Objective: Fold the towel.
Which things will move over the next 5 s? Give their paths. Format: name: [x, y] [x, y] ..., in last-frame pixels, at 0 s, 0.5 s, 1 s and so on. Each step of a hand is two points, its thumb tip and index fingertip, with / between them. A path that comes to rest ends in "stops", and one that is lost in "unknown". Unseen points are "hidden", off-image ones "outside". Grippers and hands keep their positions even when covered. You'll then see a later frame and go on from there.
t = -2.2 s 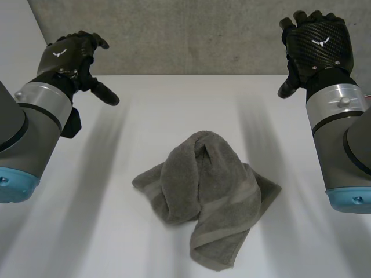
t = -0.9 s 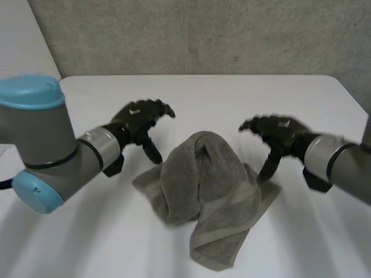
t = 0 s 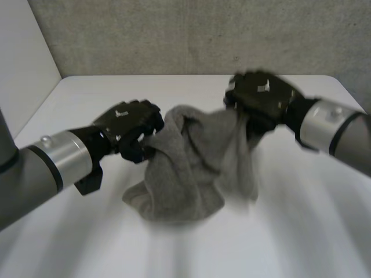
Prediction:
gray towel: [191, 162] [200, 175] [209, 191] [210, 193] [214, 194] [221, 201] [216, 102] [205, 69] [192, 154] stops
left robot hand: [151, 153]/[161, 132] [168, 196]/[185, 168] [177, 198]/[196, 150] [168, 196]/[191, 155] [173, 204]/[193, 173] [181, 192]/[193, 179] outside outside [143, 181]/[161, 155] [153, 186]/[177, 156] [150, 199]/[172, 178]
right robot hand: [248, 134]/[229, 108] [248, 149]/[225, 124] [260, 165]/[233, 115] [260, 183]/[236, 138] [272, 169]/[256, 151] [286, 178]/[274, 167] outside outside [264, 166]/[255, 153] [265, 169]/[256, 158] [270, 176]/[260, 167]

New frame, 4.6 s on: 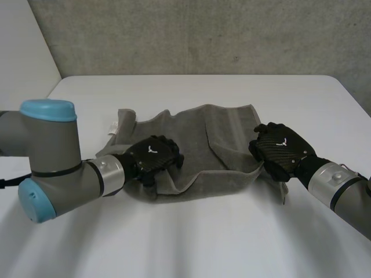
gray towel: [192, 154] [193, 156] [196, 158] [202, 162] [204, 158] [204, 145] [205, 133] [206, 134] [204, 137] [212, 144] [220, 151]
left robot hand: [153, 197]/[179, 168] [149, 199]/[170, 180] [143, 199]/[159, 187] [133, 196]/[145, 185] [125, 188]/[134, 180] [121, 174]/[128, 165] [117, 159]/[123, 151] [133, 172]/[147, 140] [161, 180]/[172, 148] [146, 160]/[154, 136] [131, 140]/[136, 125]
right robot hand: [265, 169]/[256, 159] [271, 178]/[261, 168] [280, 184]/[268, 175] [291, 186]/[278, 178] [292, 185]/[278, 177] [283, 176]/[270, 166] [274, 168]/[261, 156] [265, 168]/[252, 156] [267, 143]/[256, 130] [278, 144]/[268, 133] [288, 145]/[279, 136]

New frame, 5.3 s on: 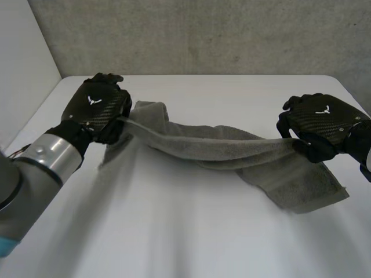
gray towel: [225, 155] [219, 166] [216, 173] [216, 173] [218, 171] [221, 169] [217, 154] [204, 119] [190, 84] [188, 87] [200, 147]
left robot hand: [122, 127]/[126, 118] [124, 159]/[130, 147] [126, 178]/[132, 164] [124, 179]/[131, 164] [118, 178]/[126, 162] [115, 176]/[122, 163] [115, 158]/[120, 147] [106, 110]/[111, 98] [96, 63]/[102, 49] [92, 62]/[99, 48] [98, 131]/[105, 121]
right robot hand: [294, 146]/[286, 137] [291, 163]/[282, 153] [292, 184]/[279, 171] [299, 185]/[285, 171] [309, 173]/[298, 160] [320, 167]/[310, 156] [323, 148]/[314, 137] [321, 110]/[313, 97] [319, 72]/[312, 57] [325, 70]/[319, 56] [343, 124]/[335, 115]

